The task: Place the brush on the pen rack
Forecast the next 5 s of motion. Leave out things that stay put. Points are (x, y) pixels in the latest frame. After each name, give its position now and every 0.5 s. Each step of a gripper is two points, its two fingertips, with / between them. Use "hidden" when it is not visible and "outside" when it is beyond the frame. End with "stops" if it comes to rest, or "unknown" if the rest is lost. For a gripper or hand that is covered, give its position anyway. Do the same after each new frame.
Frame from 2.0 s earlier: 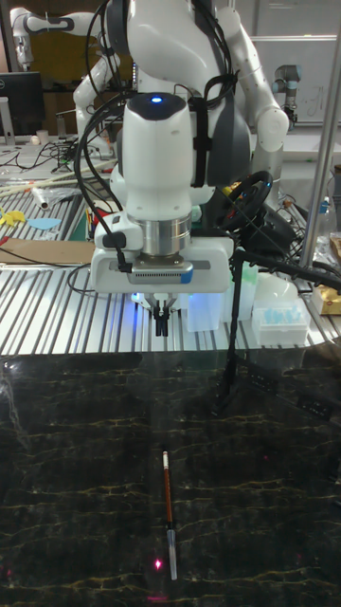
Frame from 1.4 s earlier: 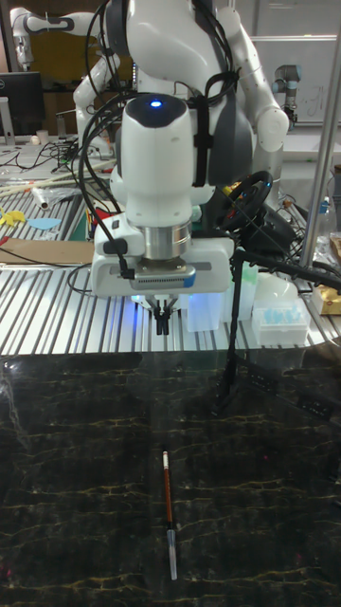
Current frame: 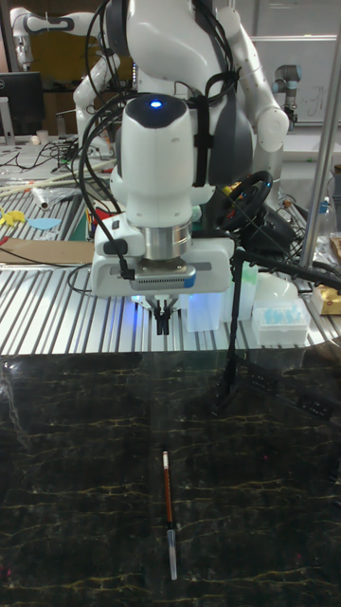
robot gripper: (159, 334)/(166, 334) (159, 334)/(166, 334) (156, 338)/(163, 338) (153, 342)/(160, 342) (152, 347)/(158, 347) (152, 354)/(159, 354) (153, 361)/(160, 360) (153, 366)/(160, 365) (152, 371)/(159, 370) (151, 373)/(158, 372) (151, 373)/(158, 373)

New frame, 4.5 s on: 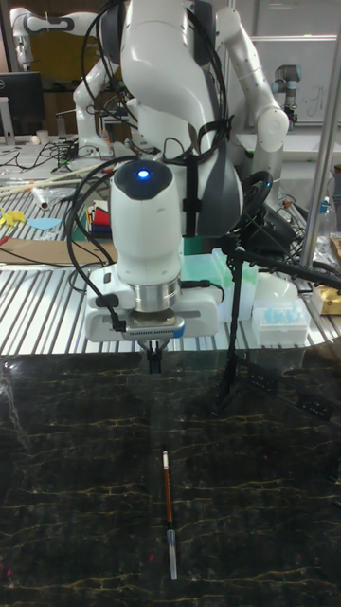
robot gripper: (151, 373)/(158, 372) (151, 373)/(158, 373) (150, 373)/(157, 373) (150, 382)/(157, 382) (150, 394)/(157, 394) (150, 413)/(157, 413) (150, 434)/(157, 434) (150, 448)/(157, 448) (149, 462)/(156, 462) (150, 466)/(157, 466) (151, 467)/(158, 467)

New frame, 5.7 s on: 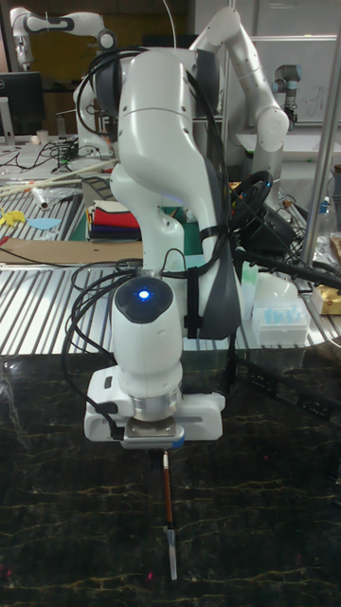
robot gripper: (153, 469)/(160, 469) (154, 472)/(161, 472) (155, 476)/(162, 476) (157, 480)/(164, 480) (159, 484)/(166, 484) (161, 487)/(168, 487) (163, 491)/(170, 491) (152, 492)/(180, 490) (138, 492)/(193, 489) (137, 493)/(195, 489) (137, 494)/(196, 491)

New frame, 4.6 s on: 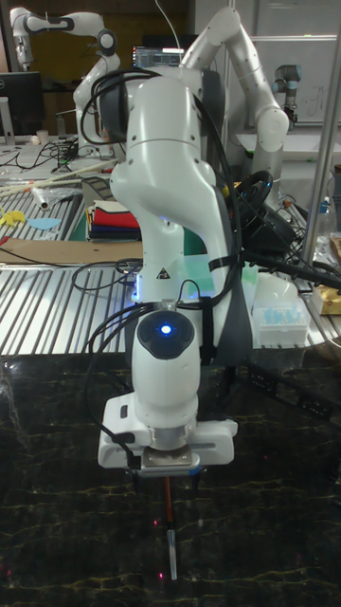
robot gripper: (136, 493)/(196, 489) (137, 495)/(196, 491) (137, 496)/(196, 493) (138, 498)/(196, 495) (138, 498)/(196, 495) (140, 498)/(194, 496) (149, 498)/(186, 496) (159, 498)/(175, 497) (163, 498)/(171, 498) stops

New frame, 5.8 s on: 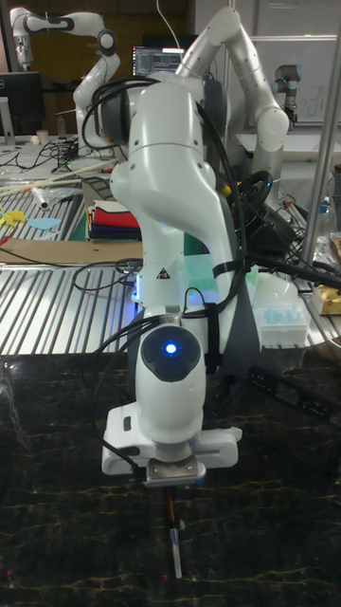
robot gripper: (166, 497)/(174, 496) (165, 497)/(174, 496) (152, 497)/(188, 495) (141, 497)/(198, 493) (140, 497)/(197, 494) (139, 498)/(196, 495) (138, 498)/(194, 495) (138, 499)/(194, 495) (138, 499)/(194, 496) (144, 499)/(188, 497) (154, 499)/(178, 497)

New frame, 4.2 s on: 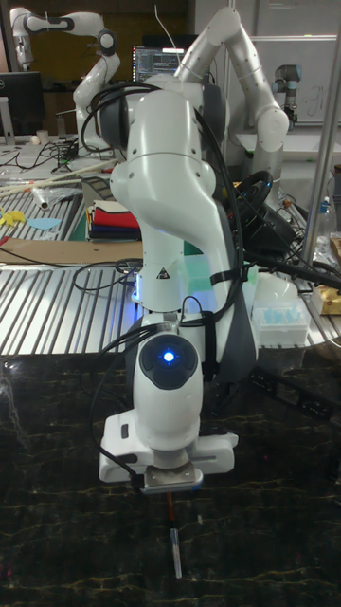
brown calligraphy brush with clear cap: (172, 513) (170, 513) (168, 514) (168, 509) (170, 499) (173, 486) (181, 465) (186, 450) (187, 447) (188, 443) (190, 435)
robot gripper: (138, 499)/(194, 496) (148, 499)/(184, 497) (158, 499)/(174, 498) (163, 495)/(171, 494) (165, 484)/(174, 484) (169, 471)/(178, 472) (179, 449)/(187, 450) (185, 434)/(193, 436) (186, 431)/(195, 432) (187, 427)/(196, 429) (190, 418)/(199, 421)

